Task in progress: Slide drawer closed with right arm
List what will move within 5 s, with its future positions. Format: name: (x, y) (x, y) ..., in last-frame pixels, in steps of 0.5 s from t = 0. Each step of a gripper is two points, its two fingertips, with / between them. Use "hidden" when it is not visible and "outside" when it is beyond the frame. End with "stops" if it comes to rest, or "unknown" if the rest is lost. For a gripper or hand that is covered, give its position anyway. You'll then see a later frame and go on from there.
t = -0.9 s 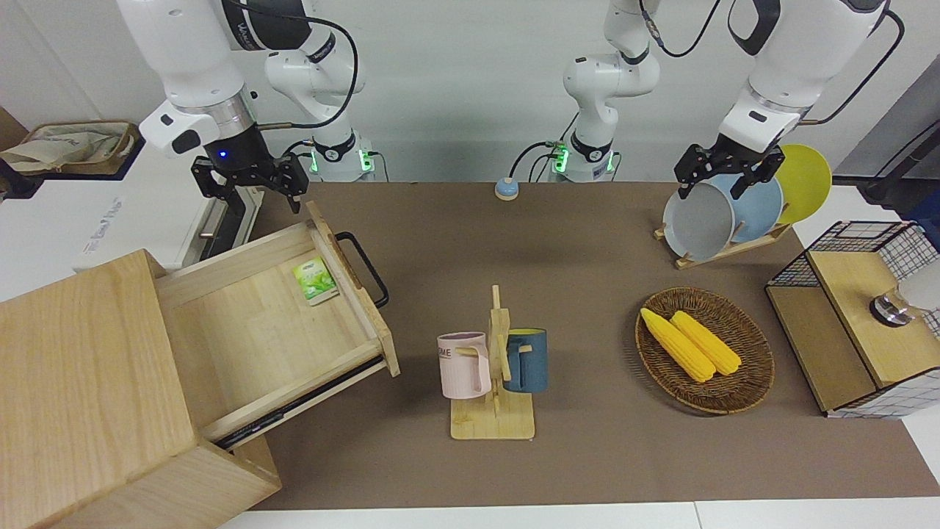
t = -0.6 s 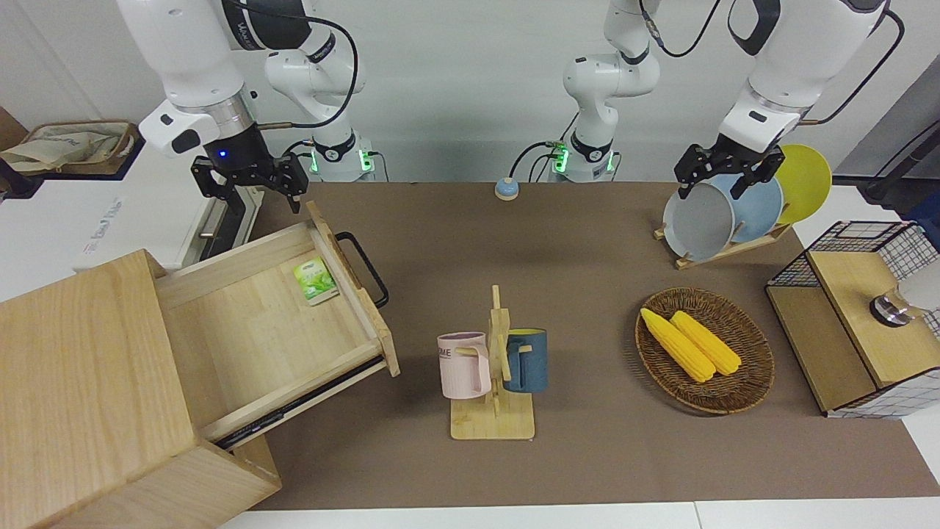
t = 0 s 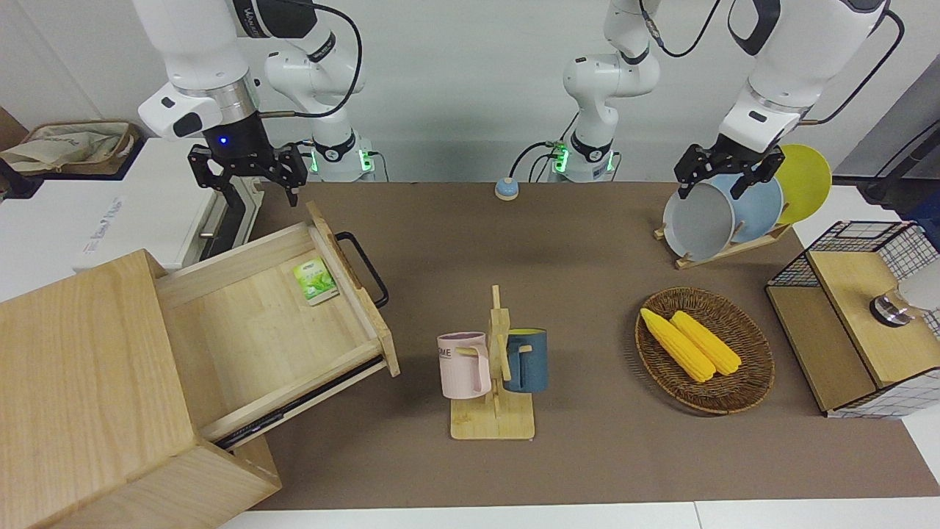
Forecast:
left gripper: (210, 195)/(294, 203) (209, 185)/(290, 195) (223, 178)/(278, 195) (253, 166)/(290, 184) (323, 156)/(345, 174) (397, 161)/(405, 178) (426, 192)/(420, 206) (437, 233)/(429, 244) (438, 244)/(429, 255) (417, 262)/(409, 271) (390, 284)/(382, 293)

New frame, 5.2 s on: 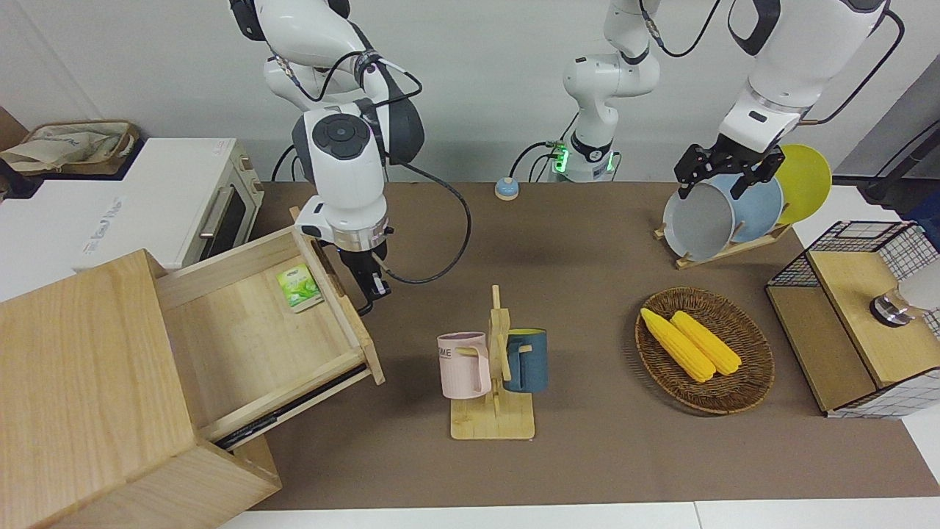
wooden drawer with black handle: (258, 334) (229, 348) (199, 363) (169, 377) (143, 390) (124, 399) stops
small green packet: (300, 288) (269, 301) (238, 314) (213, 325) hidden hidden hidden hidden hidden hidden hidden
left gripper: (379, 292)/(372, 301) (347, 301)/(341, 311) (316, 310)/(310, 320) (286, 320)/(280, 330) (262, 332)/(256, 343) (245, 342)/(239, 352) (244, 342)/(238, 353) (283, 312)/(275, 322) (310, 263)/(307, 275) (306, 215)/(312, 231) (294, 209)/(322, 218)

